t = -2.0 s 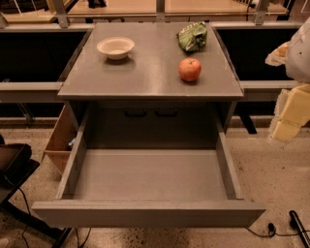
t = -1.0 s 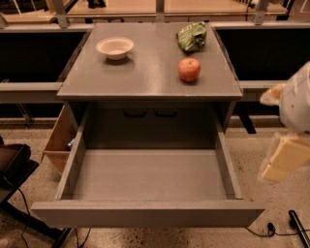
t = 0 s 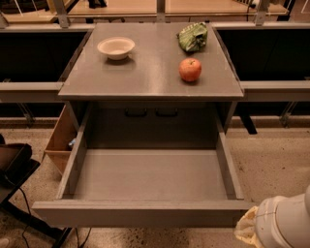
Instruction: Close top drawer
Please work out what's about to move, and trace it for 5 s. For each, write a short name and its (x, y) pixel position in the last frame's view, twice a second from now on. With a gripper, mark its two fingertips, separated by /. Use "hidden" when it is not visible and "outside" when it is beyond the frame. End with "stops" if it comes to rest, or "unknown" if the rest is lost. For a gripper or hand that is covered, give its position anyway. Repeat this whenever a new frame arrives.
gray drawer: (151, 170) (151, 170) (151, 168) (151, 164) (151, 160) (151, 154) (151, 147) (151, 142) (151, 138) (151, 135) (151, 132)
robot gripper: (236, 231)/(236, 234) (230, 231)/(229, 235) (223, 221)/(223, 225) (216, 214)/(216, 218) (209, 209)/(208, 213) (202, 204)/(202, 207) (198, 197)/(197, 200) (190, 182)/(190, 186) (186, 172)/(185, 175) (181, 162)/(181, 165) (179, 156)/(179, 159)

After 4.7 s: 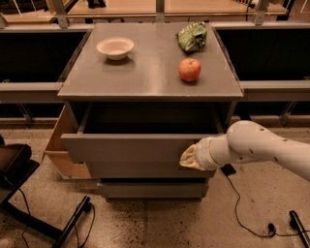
gray drawer: (151, 134) (151, 131) (151, 130) (151, 128) (151, 128) (151, 126) stops
robot gripper: (181, 160)/(180, 164) (178, 154)/(178, 157) (176, 149)/(176, 153) (175, 147)/(175, 150) (175, 146)/(174, 149) (175, 136)/(178, 164) (175, 133)/(178, 167) (175, 135)/(176, 162) (177, 146)/(176, 153) (203, 169)/(204, 175) (217, 177)/(218, 184)

